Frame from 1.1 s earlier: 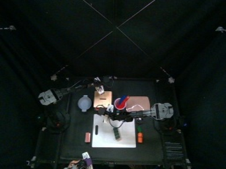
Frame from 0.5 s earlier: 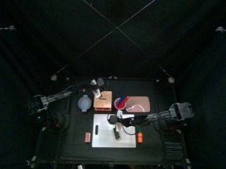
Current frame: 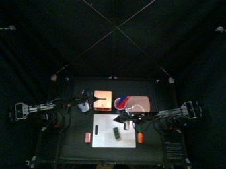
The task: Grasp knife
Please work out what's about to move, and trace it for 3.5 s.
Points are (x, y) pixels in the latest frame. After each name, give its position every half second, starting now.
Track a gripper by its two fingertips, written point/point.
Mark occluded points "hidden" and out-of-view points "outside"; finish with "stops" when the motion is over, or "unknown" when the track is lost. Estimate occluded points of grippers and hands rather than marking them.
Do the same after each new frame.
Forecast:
left gripper: (99, 99)/(99, 98) (98, 102)/(98, 102) (97, 106)/(97, 105) stops
right gripper: (113, 120)/(113, 120) (117, 116)/(117, 115) (120, 112)/(120, 111) (131, 108)/(127, 100) (130, 104)/(134, 100) (128, 103)/(131, 100) (127, 102)/(127, 100) (125, 101)/(125, 99)

